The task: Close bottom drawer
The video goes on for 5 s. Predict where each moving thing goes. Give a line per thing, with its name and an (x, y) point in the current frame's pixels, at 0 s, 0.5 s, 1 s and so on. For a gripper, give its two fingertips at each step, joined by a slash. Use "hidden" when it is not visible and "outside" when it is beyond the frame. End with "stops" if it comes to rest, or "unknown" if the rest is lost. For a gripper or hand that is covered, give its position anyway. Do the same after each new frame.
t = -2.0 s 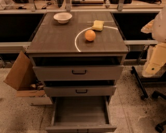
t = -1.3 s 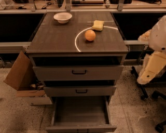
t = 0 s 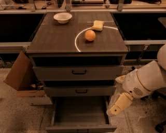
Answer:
robot gripper with yellow fingers: (116, 79)/(108, 114) (111, 92)/(104, 124) (107, 101)/(100, 130) (105, 105)/(97, 132) (104, 110)/(97, 132) (104, 113)/(98, 132) (103, 115)/(99, 132) (105, 118)/(100, 132) (105, 124)/(101, 132) (104, 130)/(102, 132) (104, 131)/(103, 132)

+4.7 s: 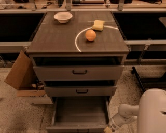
grey bottom drawer with black handle: (81, 116) (81, 116) (81, 116) (81, 115) (81, 114) (81, 112) (81, 110) (81, 108) (81, 105) (81, 102) (81, 101)
robot gripper with yellow fingers: (104, 130)/(103, 132) (104, 131)/(103, 132) (104, 132)/(103, 132) (103, 132)/(103, 132) (102, 132)/(102, 132) (100, 129)/(101, 132) (99, 125)/(101, 129) (99, 121)/(101, 125) (97, 115)/(100, 119) (96, 111)/(98, 115) (96, 109)/(98, 112)

